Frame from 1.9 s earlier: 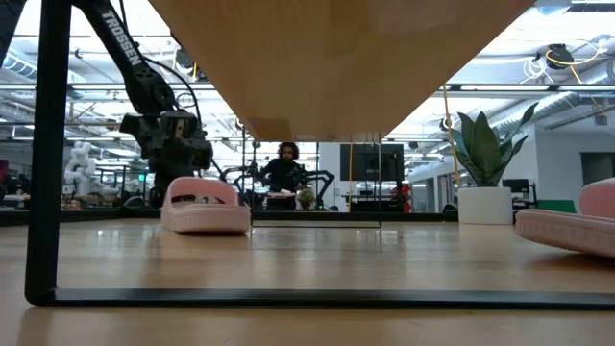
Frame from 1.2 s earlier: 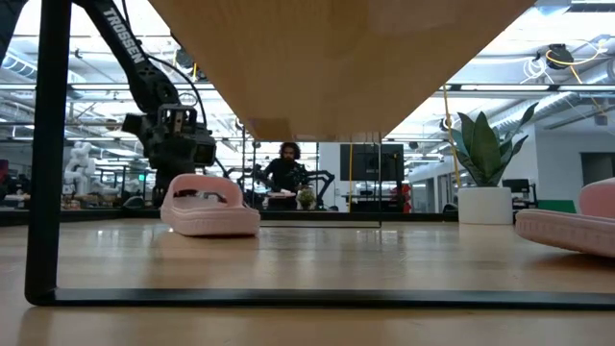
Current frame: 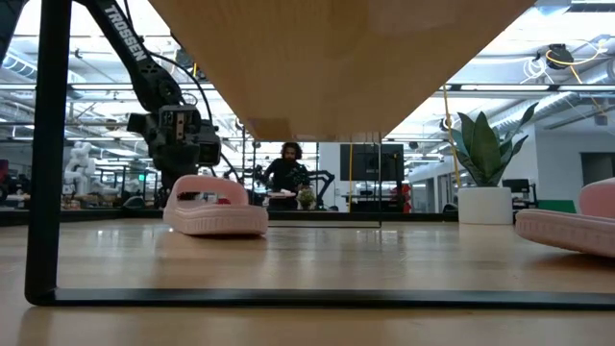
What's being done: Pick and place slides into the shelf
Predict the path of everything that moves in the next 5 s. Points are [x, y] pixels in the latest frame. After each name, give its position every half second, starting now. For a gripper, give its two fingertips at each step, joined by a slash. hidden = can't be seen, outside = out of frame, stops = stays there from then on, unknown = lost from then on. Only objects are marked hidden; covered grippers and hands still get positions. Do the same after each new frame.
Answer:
pink slide sandal: [214, 207] [195, 204] [181, 174] [181, 78] hidden hidden hidden hidden hidden [338, 100] [336, 103]
robot's left gripper: [194, 183]/[194, 183] [177, 171]/[177, 171] [167, 123]/[167, 123] [169, 37]/[169, 37] outside outside outside outside [304, 21]/[304, 21] [298, 43]/[298, 43] [287, 57]/[287, 57]

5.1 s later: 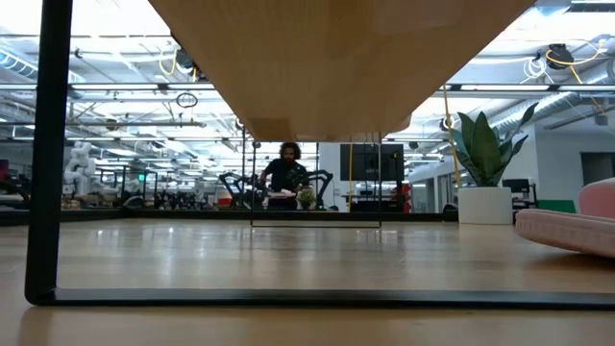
pink slide sandal: [335, 104] [332, 104] [332, 104] [331, 104] [328, 104] [318, 104] [314, 104] [309, 104] stops
robot's left gripper: [285, 60]/[285, 60] [276, 72]/[276, 72] [276, 72]/[276, 72] [277, 68]/[277, 68] [273, 71]/[273, 71] [274, 82]/[274, 82] [272, 85]/[275, 83] [266, 90]/[277, 81] [260, 79]/[273, 67] [213, 62]/[226, 51] [158, 60]/[170, 52]

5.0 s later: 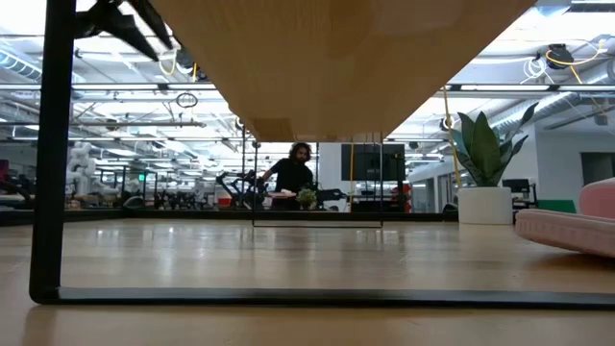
robot's left gripper: [158, 60]/[170, 52] [148, 65]/[159, 58] [138, 69]/[149, 63] stops

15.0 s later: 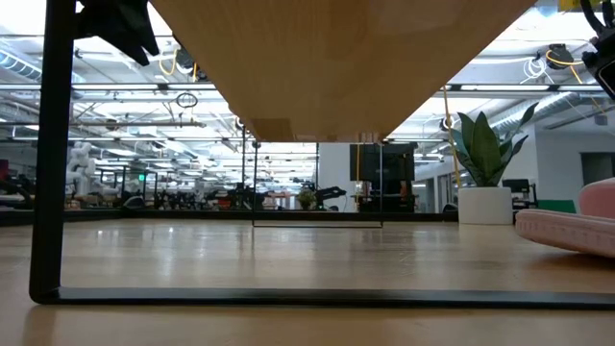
pink slide sandal: [588, 221] [588, 221] [588, 219] [583, 184] [586, 95] hidden hidden hidden hidden hidden hidden

